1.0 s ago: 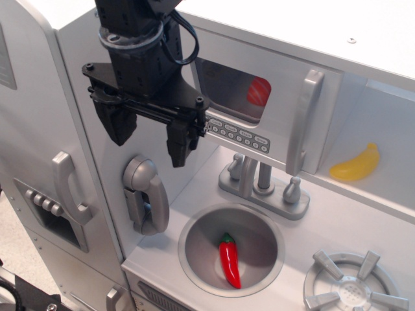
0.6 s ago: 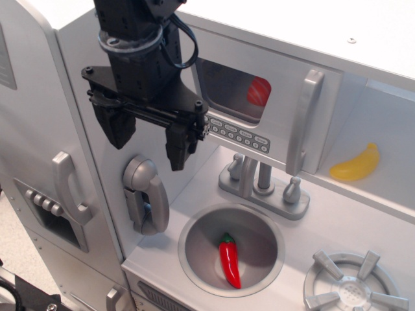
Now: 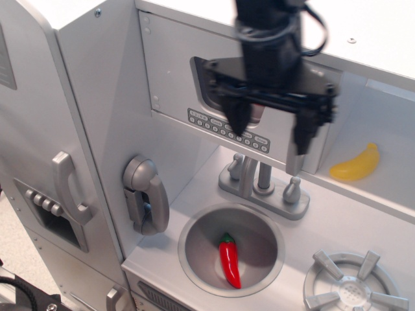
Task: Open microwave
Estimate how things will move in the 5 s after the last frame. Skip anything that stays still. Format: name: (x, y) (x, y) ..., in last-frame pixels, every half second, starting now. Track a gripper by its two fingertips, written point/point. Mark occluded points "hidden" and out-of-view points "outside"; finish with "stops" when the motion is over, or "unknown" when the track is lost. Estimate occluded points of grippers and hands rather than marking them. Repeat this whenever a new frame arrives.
white microwave door with gray handle: (236, 93) (236, 93) (236, 93) (236, 93) (234, 96) (228, 105) (226, 106) (226, 106) (226, 106) (212, 115) (178, 127)
black two-finger gripper: (239, 135)/(301, 155) (278, 129)/(340, 149) (283, 124)/(334, 141) (287, 124)/(315, 132) (272, 134)/(301, 144) (231, 158)/(277, 176) (255, 192)/(326, 220) (299, 158)/(370, 182) (344, 124)/(413, 143) (286, 130)/(347, 151) (222, 137)/(278, 160)

